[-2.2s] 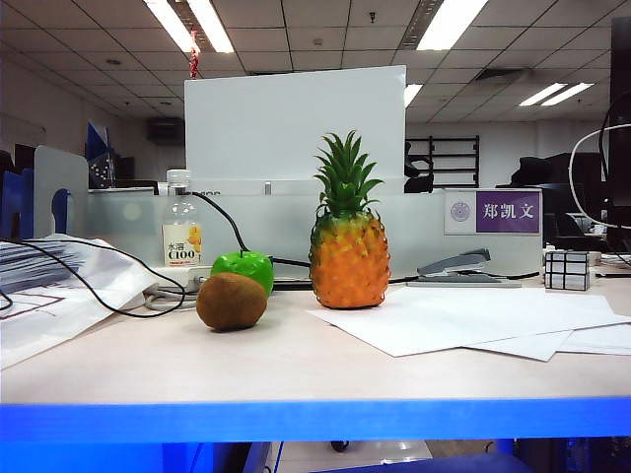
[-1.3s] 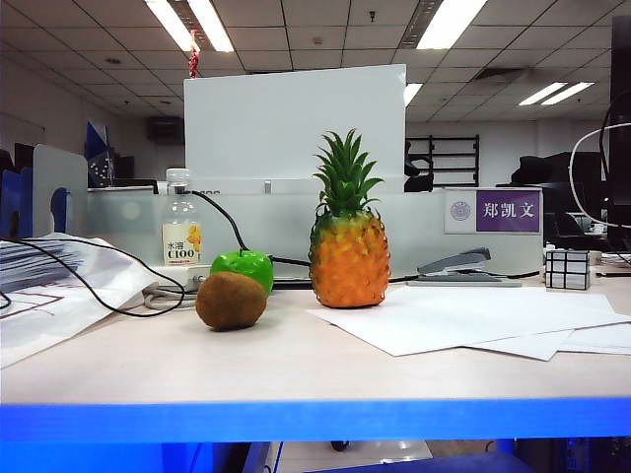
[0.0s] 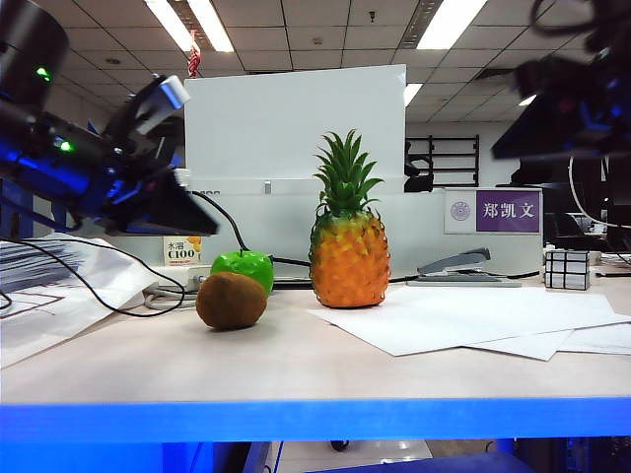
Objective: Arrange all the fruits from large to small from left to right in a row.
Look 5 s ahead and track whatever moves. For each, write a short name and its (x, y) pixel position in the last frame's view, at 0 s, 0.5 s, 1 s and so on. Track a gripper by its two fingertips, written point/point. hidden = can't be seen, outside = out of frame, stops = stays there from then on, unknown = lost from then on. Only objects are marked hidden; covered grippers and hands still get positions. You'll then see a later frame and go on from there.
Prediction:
brown kiwi: (231, 301) (231, 301) (231, 301) (239, 300) (401, 283) (560, 270) (614, 322) (612, 334) stops
robot's left gripper: (214, 230)/(220, 229) (200, 245)/(239, 254) (209, 275)/(249, 292) (223, 304)/(245, 313) (349, 232)/(369, 229) (549, 285)/(583, 290) (616, 332)/outside (599, 335)/outside (598, 304)/outside (386, 243)/(439, 256) (313, 252)/(355, 265)
robot's right gripper: (498, 150)/(498, 150) (463, 145)/(463, 145) (460, 143)/(460, 143) (460, 141)/(460, 141) (497, 66)/(497, 66) outside (596, 5)/(596, 5) stops

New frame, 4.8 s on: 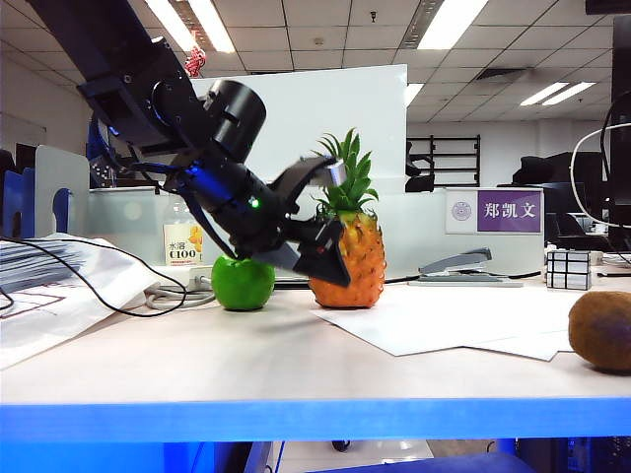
green apple: (243, 280) (243, 280) (243, 280) (243, 280) (243, 280) (243, 280) (246, 279) (249, 268) (264, 222) (314, 204) (427, 249)
robot's left gripper: (312, 269)/(355, 283) (278, 225)/(316, 252) (217, 220)/(254, 232) (223, 232)/(258, 243) (224, 250)/(259, 265) (226, 261)/(262, 275) (231, 264)/(265, 278) (238, 264)/(264, 272) (259, 216)/(276, 202) (302, 209)/(299, 173) (437, 228)/(444, 210)
robot's right gripper: (596, 5)/(596, 5) (596, 5)/(596, 5) (596, 4)/(596, 4) (596, 4)/(596, 4) (596, 3)/(596, 3) (596, 2)/(596, 2) (596, 1)/(596, 1) (596, 1)/(596, 1) (596, 0)/(596, 0) outside outside

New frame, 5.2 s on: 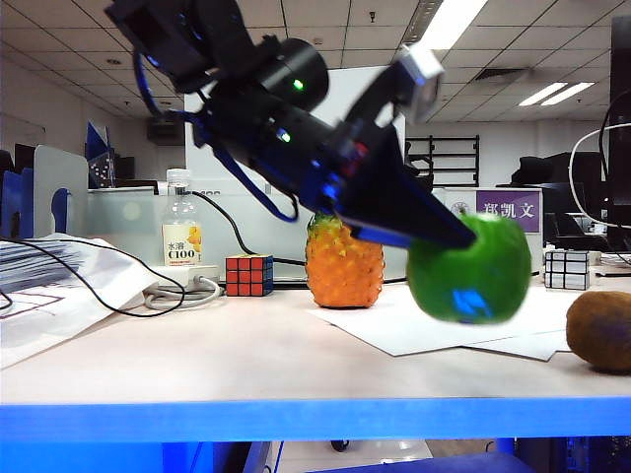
green apple: (469, 268) (480, 316) (498, 320) (502, 321) (500, 317) stops
robot's left gripper: (457, 252)/(471, 245) (460, 287)/(484, 296) (481, 297)/(505, 311) (479, 300)/(507, 314) (450, 303)/(490, 330) (432, 221)/(472, 239) (310, 112)/(357, 136) (293, 132)/(337, 123) (319, 150)/(359, 138) (324, 170)/(363, 160) (341, 155)/(343, 155)

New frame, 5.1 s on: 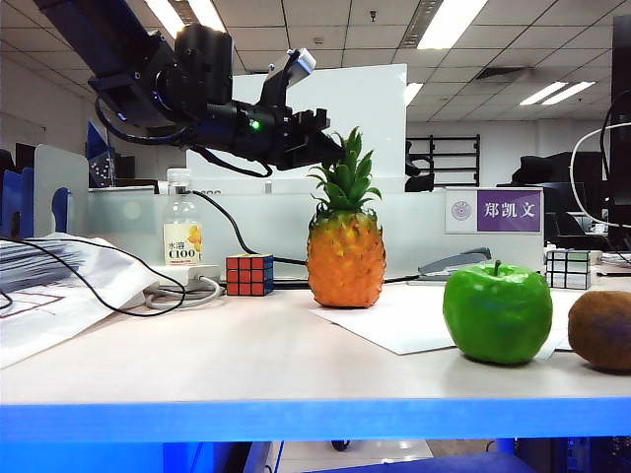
pineapple: (346, 230) (346, 230) (345, 230) (343, 229) (341, 229) (344, 205) (349, 164) (306, 45) (292, 138) (322, 209) (348, 234)
robot's left gripper: (346, 154)/(348, 153) (343, 152)/(354, 149) (335, 149)/(366, 141) (339, 156)/(370, 150) (354, 151)/(359, 150) (363, 136)/(366, 134) (368, 65)/(370, 62) outside outside (383, 74)/(387, 71) (376, 103)/(380, 101)

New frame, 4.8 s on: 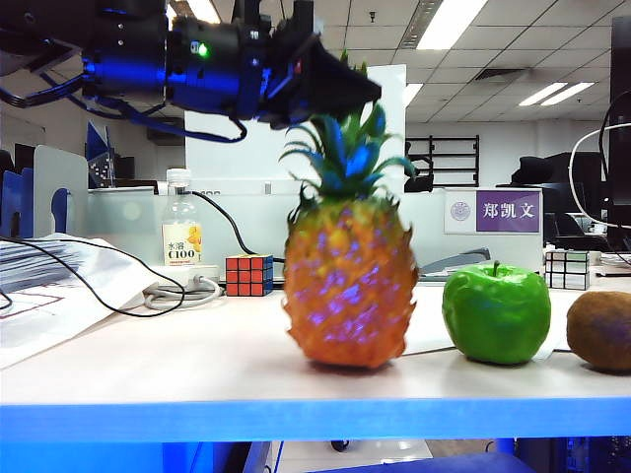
robot's left gripper: (375, 94)/(380, 92) (367, 110)/(393, 96) (338, 2)/outside outside outside outside outside outside outside outside outside

